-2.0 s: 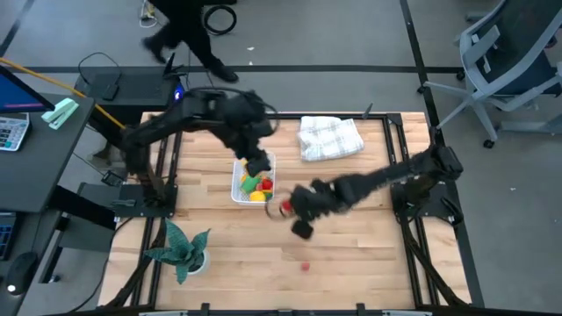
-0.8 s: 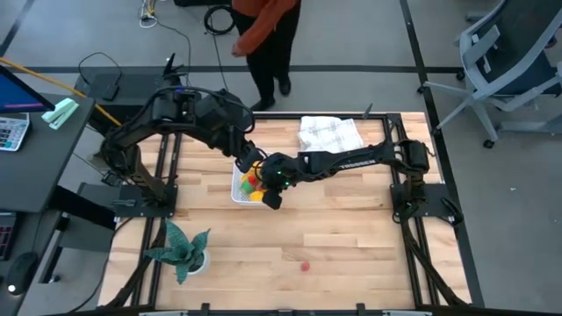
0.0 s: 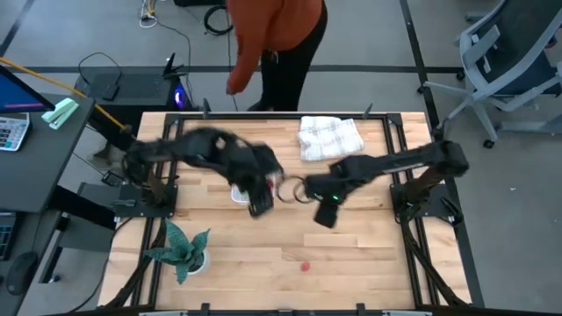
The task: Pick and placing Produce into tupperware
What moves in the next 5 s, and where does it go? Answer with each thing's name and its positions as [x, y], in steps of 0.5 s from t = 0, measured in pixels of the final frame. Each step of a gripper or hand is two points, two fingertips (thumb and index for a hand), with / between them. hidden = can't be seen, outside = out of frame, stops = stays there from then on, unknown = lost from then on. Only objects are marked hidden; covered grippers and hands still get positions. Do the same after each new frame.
small pink-red toy fruit: [305, 266] [305, 266] hidden hidden hidden hidden hidden hidden hidden hidden [258, 177]
hand of person in orange on the right: [227, 91]/[231, 95] outside outside outside [222, 105]/[225, 109] [225, 107]/[229, 111] outside outside [231, 46]/[238, 50] outside [183, 14]/[194, 19]
hand of person in orange on the left: outside [213, 87]/[205, 91] [219, 93]/[214, 97] outside outside outside outside outside outside outside [139, 4]/[133, 5]
robot's left gripper: [269, 191]/[273, 199] [293, 238]/[295, 248] [303, 260]/[306, 269] [302, 260]/[306, 269] [302, 262]/[306, 271] [301, 264]/[301, 265] [274, 223]/[274, 224] [273, 167]/[274, 168] [248, 170]/[248, 171] [241, 181]/[242, 184] [243, 168]/[249, 177]
robot's right gripper: [324, 209]/[326, 203] [348, 209]/[353, 203] [352, 218]/[357, 212] [353, 218]/[358, 212] [353, 218]/[358, 213] [353, 218]/[358, 212] [351, 216]/[356, 210] [351, 216]/[356, 211] [354, 223]/[359, 216] [350, 215]/[355, 209] [349, 211]/[353, 205]

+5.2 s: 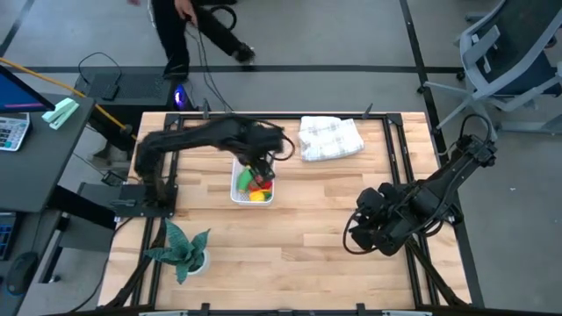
hand of person in orange on the right: [183, 18]/[195, 25] [110, 25]/[116, 32] [81, 38]/[85, 47] [63, 0]/[69, 4] outside outside [61, 34]/[67, 41] [71, 30]/[77, 37] [81, 27]/[86, 33] [83, 25]/[89, 31] [72, 27]/[83, 32]
hand of person in orange on the left: [139, 4]/[133, 5] [84, 31]/[83, 40] outside outside outside outside outside outside outside [93, 67]/[90, 76] [97, 64]/[92, 74]
robot's left gripper: [253, 157]/[259, 167] [200, 125]/[205, 135] [140, 110]/[142, 118] [166, 134]/[164, 143] [205, 161]/[200, 170] [208, 168]/[201, 177] [224, 182]/[221, 189] stops
robot's right gripper: [352, 217]/[356, 210] [370, 182]/[373, 176] [394, 150]/[395, 144] [375, 172]/[374, 166] [369, 198]/[365, 193] [364, 205]/[360, 199] [357, 209]/[355, 203] stops

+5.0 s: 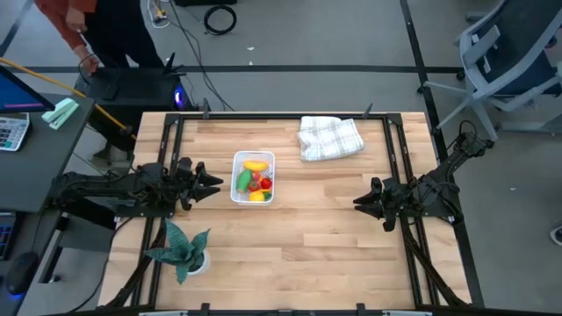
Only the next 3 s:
hand of person in orange on the right: [72, 27]/[83, 32] [89, 20]/[98, 24] [106, 12]/[113, 16] outside outside outside outside

